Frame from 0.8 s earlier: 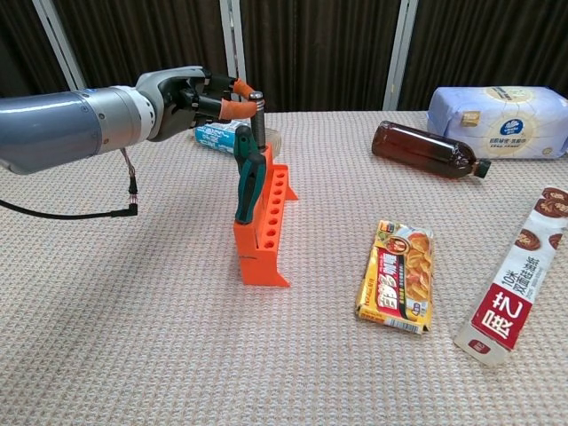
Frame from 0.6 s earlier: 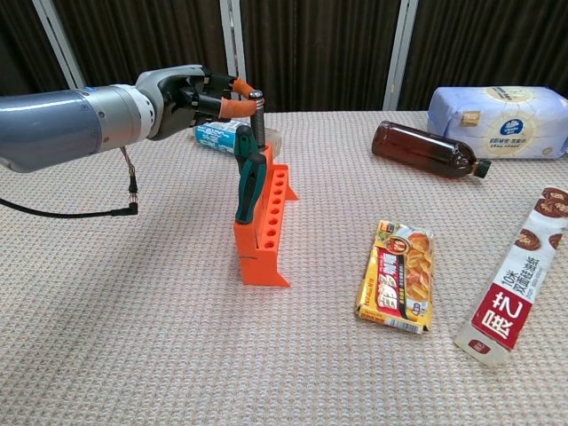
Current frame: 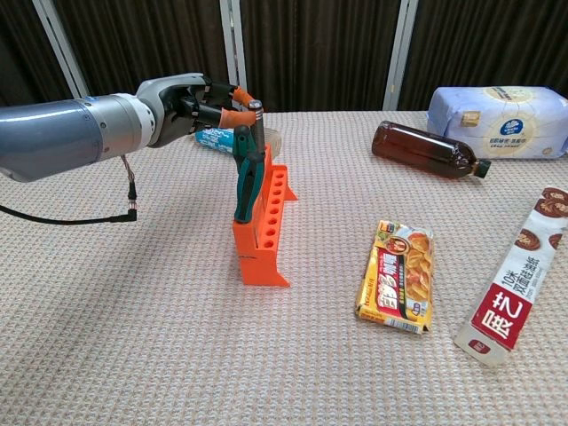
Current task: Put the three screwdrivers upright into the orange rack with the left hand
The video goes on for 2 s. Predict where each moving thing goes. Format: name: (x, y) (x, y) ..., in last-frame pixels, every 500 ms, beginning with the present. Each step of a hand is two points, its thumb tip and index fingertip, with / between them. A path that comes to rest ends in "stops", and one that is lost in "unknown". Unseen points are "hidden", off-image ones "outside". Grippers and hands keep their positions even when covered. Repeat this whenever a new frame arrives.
left robot hand: (254, 118)/(253, 103) (257, 120)/(255, 106) (252, 122)/(264, 105) (211, 93)/(213, 50) outside

